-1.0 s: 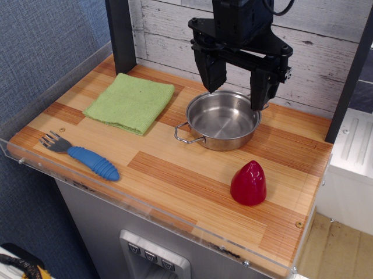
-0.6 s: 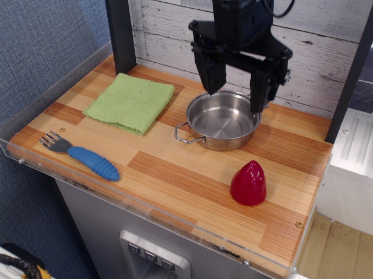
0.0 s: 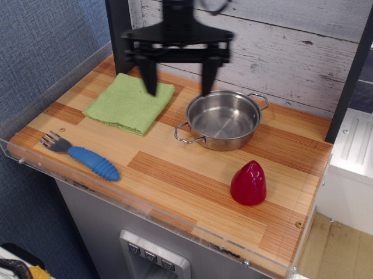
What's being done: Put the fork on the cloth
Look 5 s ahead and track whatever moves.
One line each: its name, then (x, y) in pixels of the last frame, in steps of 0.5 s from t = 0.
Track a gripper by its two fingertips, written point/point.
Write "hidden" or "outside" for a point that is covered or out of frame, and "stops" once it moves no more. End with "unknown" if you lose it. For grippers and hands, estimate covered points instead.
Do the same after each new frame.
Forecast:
blue-handled fork: (82, 156) (82, 156) (82, 156) (82, 156) (82, 156) (82, 156) (84, 156) (86, 156) (86, 154) (92, 129) (113, 107)
black robot gripper: (152, 96)/(205, 96) (113, 104)/(157, 91) (90, 127)/(128, 104) (77, 144)/(110, 118) (72, 157)/(104, 132) (74, 164)/(105, 141) (77, 166)/(101, 148) (81, 168)/(97, 154) (79, 167)/(94, 155) (84, 142)/(101, 130) (104, 116)/(124, 109)

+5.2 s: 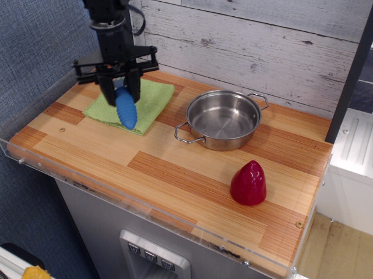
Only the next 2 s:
blue-handled fork: (123, 98) (131, 98) (132, 99) (133, 102) (134, 104)
black robot gripper: (113, 106)/(135, 101) (120, 101)/(142, 99) (122, 102)/(143, 100) (119, 103)/(147, 100) (116, 105)/(151, 101)

